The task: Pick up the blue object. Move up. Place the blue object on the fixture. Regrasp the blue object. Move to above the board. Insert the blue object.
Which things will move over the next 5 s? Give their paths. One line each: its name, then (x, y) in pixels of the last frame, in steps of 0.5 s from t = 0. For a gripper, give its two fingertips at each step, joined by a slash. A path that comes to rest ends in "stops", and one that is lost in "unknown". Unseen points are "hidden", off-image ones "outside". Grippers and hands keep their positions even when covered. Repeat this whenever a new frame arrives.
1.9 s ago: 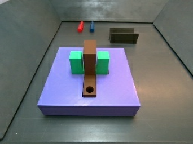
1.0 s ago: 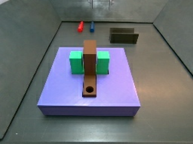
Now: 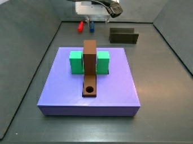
blue peg: (92, 27) (92, 27) (92, 27) (94, 27) (95, 26) (96, 25) (96, 21) (96, 15) (96, 15) (98, 14) (103, 15)
gripper: (105, 27)/(89, 27) (104, 28)/(89, 28) (103, 30)/(88, 29) (97, 30)/(91, 30) (99, 29)/(92, 29) (99, 28)/(92, 28) (100, 23)/(93, 23) (100, 18)/(92, 18) (100, 17)/(92, 17) (102, 14)/(93, 14) (103, 11)/(95, 11)

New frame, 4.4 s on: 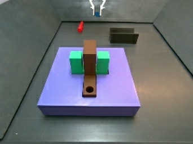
blue peg: (97, 14) (102, 15) (106, 16) (111, 17) (115, 20) (119, 22) (123, 24) (126, 27) (126, 27) (126, 29) (126, 30)
gripper: (101, 15)/(93, 15) (103, 11)/(95, 11) (107, 12)/(98, 13) (116, 16)/(106, 16) (121, 19)/(111, 19) (124, 19)/(115, 18) (131, 24)/(121, 24) (131, 25)/(122, 26) (132, 26)/(123, 27) (131, 27)/(122, 28) (131, 29)/(122, 30)

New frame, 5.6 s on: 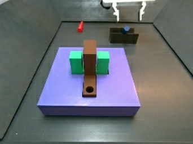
gripper: (139, 20)/(118, 21) (145, 6)/(122, 8) outside outside outside outside (141, 9)/(120, 11) (138, 22)/(118, 24) (136, 28)/(117, 29) (135, 30)/(116, 31) (129, 30)/(121, 31)

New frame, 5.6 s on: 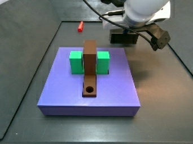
blue peg: (126, 30) hidden hidden hidden hidden hidden hidden (91, 3) (89, 26) (88, 49) (86, 73)
gripper: (131, 29)/(122, 30) (130, 29)/(122, 30) (134, 16)/(125, 17) outside outside outside outside outside (98, 19)/(75, 19) (96, 50)/(76, 51) (95, 68)/(76, 68)

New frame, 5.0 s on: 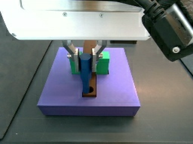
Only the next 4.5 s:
blue peg: (86, 73) (88, 72) (90, 72) (91, 74) (91, 75) (91, 76) (91, 77) stops
gripper: (95, 68)/(76, 68) (97, 66)/(79, 67) (97, 67)/(79, 67) (100, 75)/(83, 75) (100, 75)/(83, 75) (99, 73)/(82, 74) (98, 75)/(81, 76) (98, 74)/(81, 76) (98, 75)/(82, 76) (99, 75)/(83, 75)

